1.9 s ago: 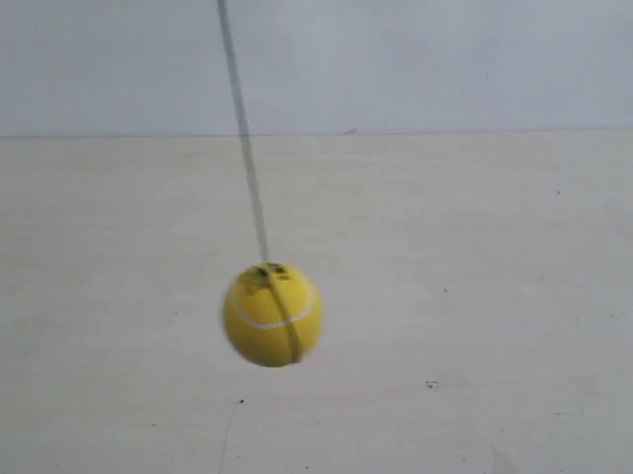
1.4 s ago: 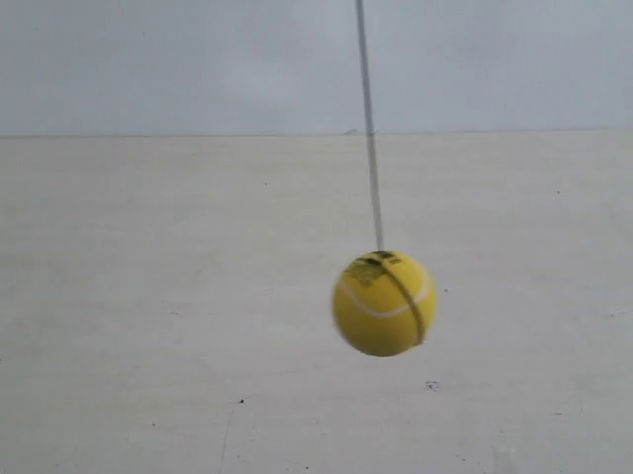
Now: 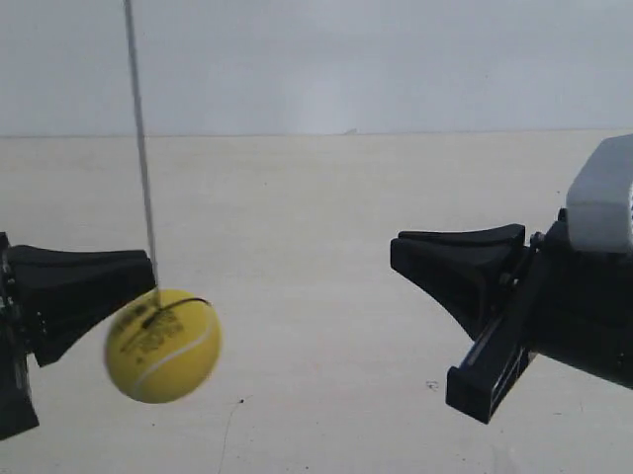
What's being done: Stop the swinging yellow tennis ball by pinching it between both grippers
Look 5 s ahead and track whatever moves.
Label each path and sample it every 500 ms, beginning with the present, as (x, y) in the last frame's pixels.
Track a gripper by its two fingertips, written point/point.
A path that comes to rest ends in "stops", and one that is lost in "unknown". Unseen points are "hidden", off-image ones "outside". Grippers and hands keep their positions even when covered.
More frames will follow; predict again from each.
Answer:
yellow tennis ball: (162, 346) (283, 358) (212, 354) (297, 283) (260, 303) (248, 343) (283, 298) (263, 315) (253, 356) (263, 344) (267, 305)
robot's left gripper: (151, 260)/(153, 263) (191, 307)/(193, 312) (198, 331)/(198, 338) (196, 319)/(197, 326) (191, 296)/(193, 302) (192, 301)/(194, 307) (213, 344)/(214, 352) (210, 298)/(212, 304) (208, 291)/(210, 297) (214, 317)/(216, 324) (211, 302)/(213, 308)
robot's right gripper: (389, 247)/(389, 247) (364, 315)/(364, 315) (360, 330)/(360, 330) (348, 325)/(348, 325) (347, 280)/(347, 280) (352, 273)/(352, 273) (339, 322)/(339, 322) (339, 318)/(339, 318) (349, 287)/(349, 287) (342, 325)/(342, 325) (340, 318)/(340, 318)

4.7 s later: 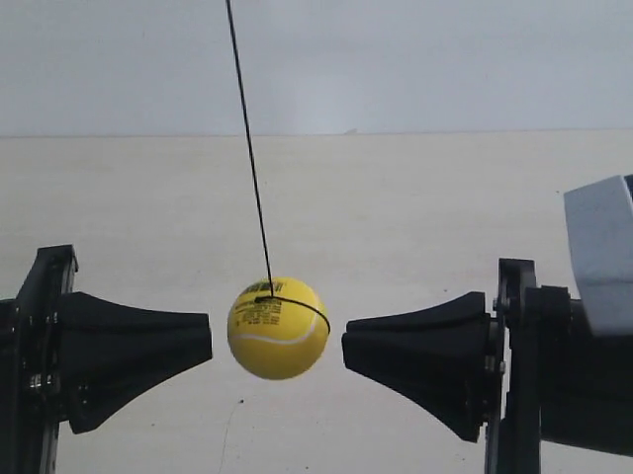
yellow tennis ball: (278, 328) (260, 289) (274, 358) (282, 370) (271, 317) (245, 296) (238, 322) (245, 379) (250, 409) (257, 404) (262, 398)
robot's left gripper: (216, 329)/(217, 336) (213, 294)/(215, 300) (223, 301)/(225, 307) (242, 339)/(243, 346) (242, 341)/(243, 348) (228, 314)/(230, 321) (216, 313)/(218, 319) (237, 348)/(238, 354) stops
robot's right gripper: (338, 341)/(338, 341) (344, 305)/(344, 305) (347, 308)/(347, 308) (340, 365)/(340, 365) (339, 377)/(339, 377) (348, 357)/(348, 357) (349, 352)/(349, 352) (319, 402)/(319, 402) (306, 409)/(306, 409) (307, 412)/(307, 412) (311, 412)/(311, 412)

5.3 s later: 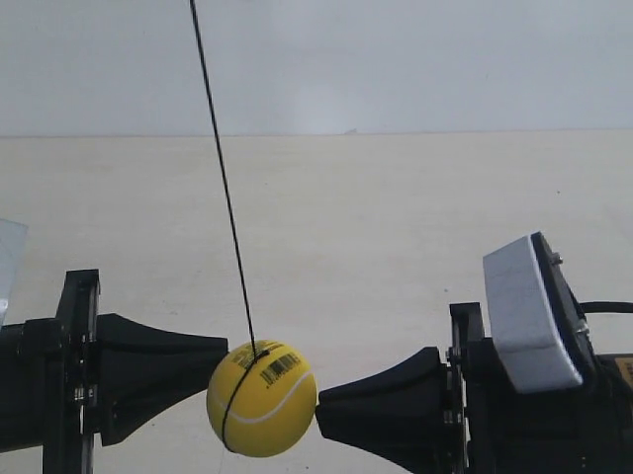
yellow tennis ball: (261, 399) (279, 379) (275, 341) (277, 358) (278, 399) (272, 416) (268, 425) (264, 434) (265, 426) (263, 383) (264, 378)
robot's left gripper: (236, 350)/(237, 356) (238, 354)/(239, 361) (238, 355)/(239, 362) (238, 351)/(239, 358) (240, 361)/(241, 368) (239, 359)/(240, 366) (240, 360)/(241, 368) (240, 360)/(241, 368) (240, 363)/(241, 371) (216, 342)/(218, 349) (110, 280)/(113, 285)
robot's right gripper: (311, 412)/(311, 412) (326, 381)/(326, 381) (325, 385)/(325, 385) (322, 387)/(322, 387) (321, 382)/(321, 382) (304, 419)/(304, 419) (302, 412)/(302, 412) (302, 410)/(302, 410) (302, 410)/(302, 410) (349, 343)/(349, 343) (477, 239)/(477, 239)

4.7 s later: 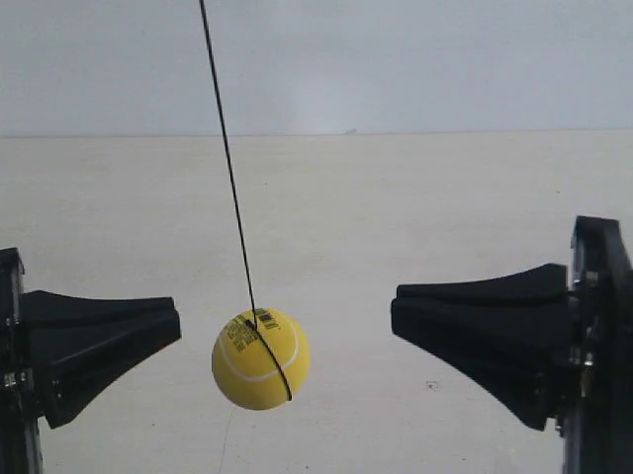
yellow tennis ball: (261, 358) (266, 391) (269, 417) (268, 421) (267, 424) (262, 387) (259, 423) (264, 398) (261, 408) (260, 423) (257, 402)
robot's left gripper: (183, 311)/(185, 317) (50, 265)/(54, 270) outside outside outside outside outside outside stops
robot's right gripper: (387, 303)/(387, 303) (553, 202)/(553, 202) outside outside outside outside outside outside outside outside outside

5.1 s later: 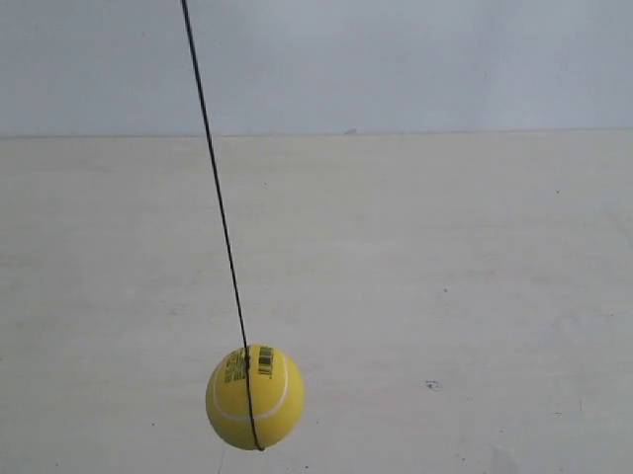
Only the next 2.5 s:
yellow tennis ball: (255, 397) (274, 442) (255, 404) (261, 425) (260, 419) (257, 430)

